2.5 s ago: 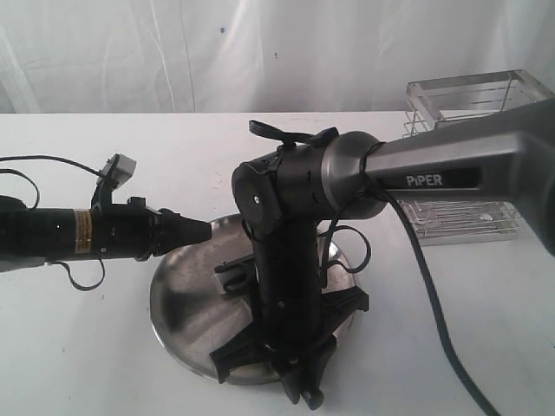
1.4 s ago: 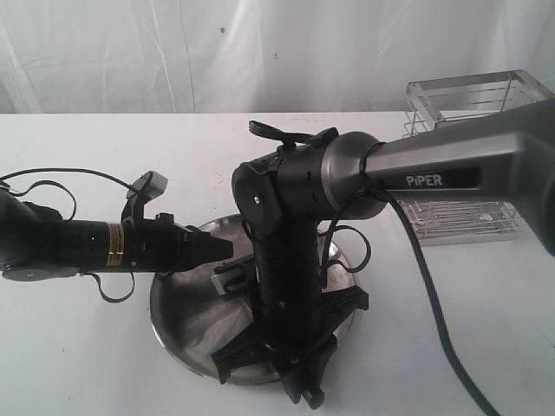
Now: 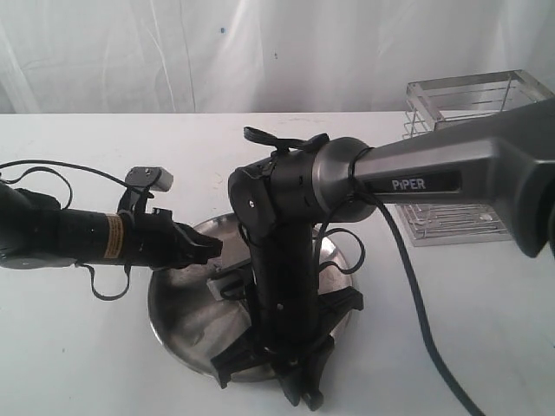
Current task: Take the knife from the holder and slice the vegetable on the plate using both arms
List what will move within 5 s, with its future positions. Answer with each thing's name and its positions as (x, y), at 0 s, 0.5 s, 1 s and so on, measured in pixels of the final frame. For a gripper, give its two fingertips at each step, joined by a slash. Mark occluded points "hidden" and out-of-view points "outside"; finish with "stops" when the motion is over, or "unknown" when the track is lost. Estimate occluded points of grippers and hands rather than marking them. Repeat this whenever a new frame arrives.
black knife: (269, 336) (269, 337) (269, 337) (274, 341) (271, 339) (261, 333) (254, 327) (256, 326) (257, 325) (256, 328) (256, 331)
robot's left gripper: (214, 247)/(216, 247) (223, 265)/(225, 265) (222, 263)/(224, 264) (225, 269)/(227, 269) (234, 280)/(236, 281) (216, 265)/(218, 265) (219, 231)/(220, 230) (204, 251)/(206, 250) (212, 242)/(214, 242) (222, 257)/(224, 257) (225, 262)/(227, 261)
robot's right gripper: (293, 399)/(309, 389) (293, 399)/(308, 389) (293, 399)/(308, 389) (293, 399)/(308, 390) (306, 401)/(321, 391) (285, 389)/(300, 381) (273, 387)/(289, 380) (275, 385)/(291, 378) (275, 384)/(291, 378) (278, 384)/(293, 377) (287, 383)/(303, 375)

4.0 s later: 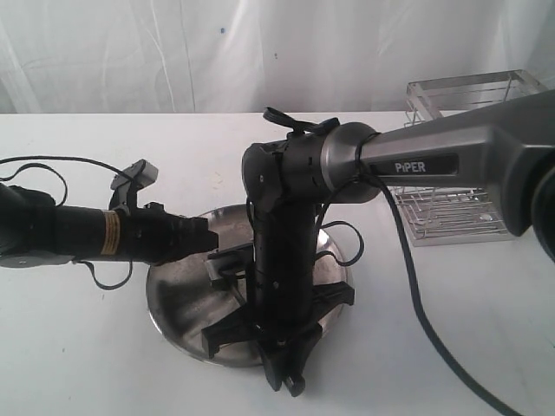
black knife: (257, 325) (256, 328) (256, 331) (256, 334) (273, 328) (290, 322) (273, 259) (277, 271) (279, 277) stops
robot's left gripper: (212, 242)/(214, 242) (222, 257)/(224, 257) (225, 262)/(227, 261) (224, 263)/(226, 262) (224, 266)/(226, 265) (207, 196)/(209, 194) (153, 169)/(154, 169) (131, 157)/(133, 156) outside outside outside
robot's right gripper: (275, 384)/(291, 378) (278, 384)/(293, 377) (287, 383)/(303, 375) (285, 390)/(301, 381) (300, 405)/(316, 396) (322, 393)/(337, 382) (294, 296)/(308, 290) (294, 277)/(322, 263) (375, 115)/(375, 115) (493, 52)/(494, 52) outside

